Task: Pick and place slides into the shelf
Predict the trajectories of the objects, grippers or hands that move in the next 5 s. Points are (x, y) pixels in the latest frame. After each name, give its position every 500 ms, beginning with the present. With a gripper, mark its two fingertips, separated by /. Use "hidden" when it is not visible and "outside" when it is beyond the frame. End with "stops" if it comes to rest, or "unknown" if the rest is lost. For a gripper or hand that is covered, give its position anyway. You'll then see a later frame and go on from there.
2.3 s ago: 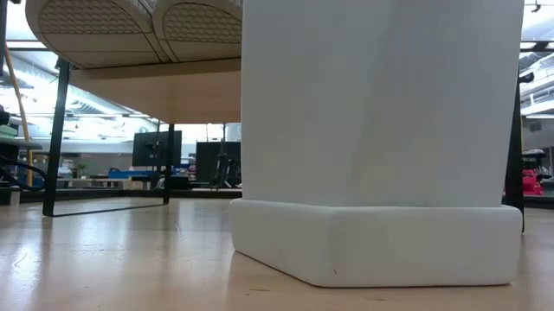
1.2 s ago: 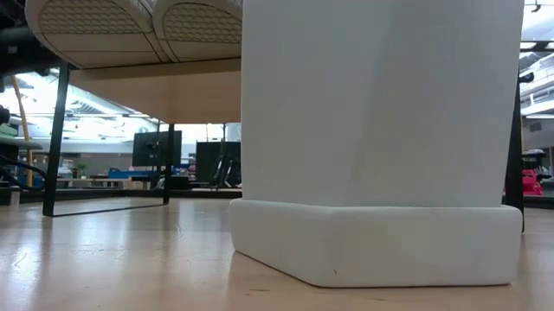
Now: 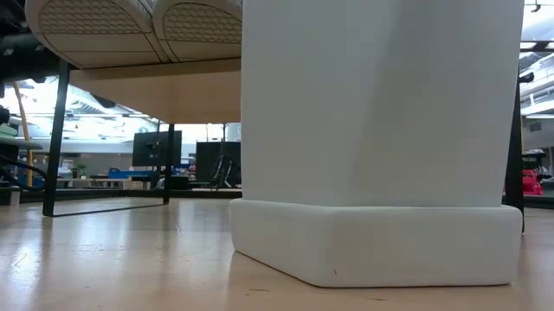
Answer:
right gripper: outside outside outside outside (415, 33)/(428, 45) (418, 36)/(431, 49) (422, 39)/(433, 54) (429, 48)/(438, 63) (436, 56)/(443, 72) stops

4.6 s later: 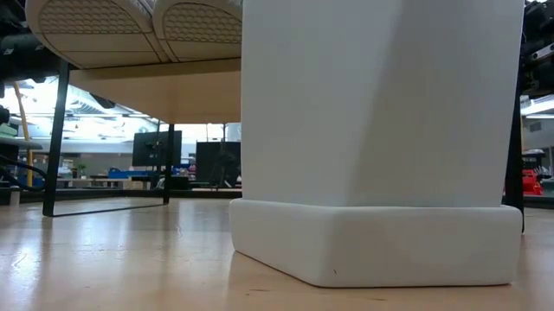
left gripper: (177, 73)/(156, 78) (171, 64)/(156, 74) (157, 54)/(149, 68) (149, 49)/(144, 65) stops

